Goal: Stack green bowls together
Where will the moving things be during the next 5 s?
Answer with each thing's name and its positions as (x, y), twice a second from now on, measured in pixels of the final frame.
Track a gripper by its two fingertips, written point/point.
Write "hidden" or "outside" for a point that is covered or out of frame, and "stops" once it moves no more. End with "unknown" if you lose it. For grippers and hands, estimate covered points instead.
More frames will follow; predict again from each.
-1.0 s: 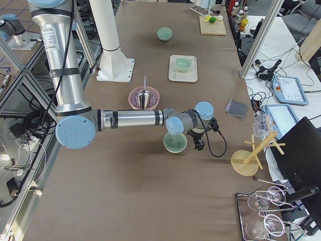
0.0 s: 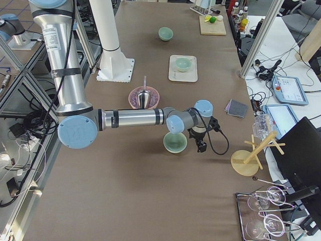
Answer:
green bowl: (175, 143) (175, 143) (175, 143) (175, 143) (176, 140) (182, 114) (188, 88) (187, 73) (185, 61) stops
right gripper: (203, 152)/(199, 151) (205, 152)/(201, 151) (197, 157)/(193, 156) (188, 163)/(184, 161) (185, 155)/(181, 153) (188, 126)/(185, 125) (192, 97)/(189, 97) (189, 81)/(187, 81) (186, 68)/(184, 67) (187, 66)/(185, 66) (189, 66)/(187, 66)
left gripper: outside outside outside outside outside outside (175, 25)/(175, 23) (171, 28)/(171, 26) (165, 31)/(165, 29) stops

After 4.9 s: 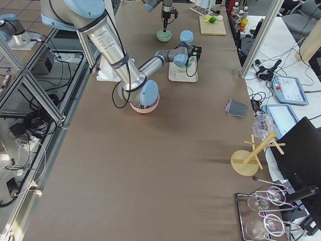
green bowl: (164, 36) (170, 37) (175, 39) (179, 43) (181, 49) (183, 56) (183, 60) stops
right gripper: (189, 66)/(186, 66) (190, 66)/(188, 66) (192, 66)/(190, 65) (194, 73)/(191, 72) (196, 87)/(193, 86) (197, 101)/(195, 100) (198, 110)/(196, 109) (200, 119)/(197, 118) (207, 146)/(203, 144) (207, 164)/(204, 162) (206, 170)/(203, 168)
left gripper: (165, 32)/(165, 31) (170, 34)/(170, 33) (175, 35)/(175, 34) (178, 38)/(178, 37) (180, 44)/(180, 43) (182, 50)/(182, 48) (185, 52)/(184, 50) (188, 44)/(186, 42) (189, 23)/(189, 21) (185, 10)/(185, 8) outside

